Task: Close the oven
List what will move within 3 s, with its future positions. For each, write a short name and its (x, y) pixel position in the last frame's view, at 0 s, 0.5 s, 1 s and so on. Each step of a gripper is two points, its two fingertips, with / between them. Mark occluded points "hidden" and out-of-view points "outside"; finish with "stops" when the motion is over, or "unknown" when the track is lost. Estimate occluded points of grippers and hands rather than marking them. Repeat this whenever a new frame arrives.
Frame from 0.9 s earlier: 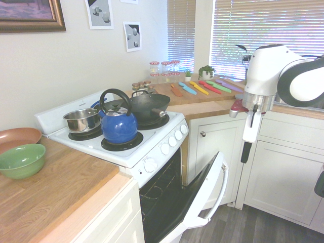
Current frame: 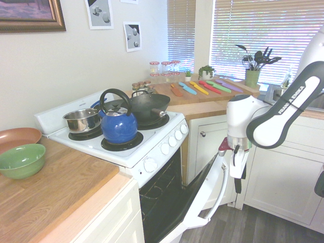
white oven door: (187, 204) (187, 204) (187, 204) (185, 202) (179, 201) (171, 198) (167, 196)
robot gripper: (238, 193)/(244, 179) (234, 209)/(238, 195) (225, 212)/(229, 198) (218, 214)/(222, 199) (210, 211)/(214, 196) (201, 206)/(205, 191) (201, 192)/(205, 177)

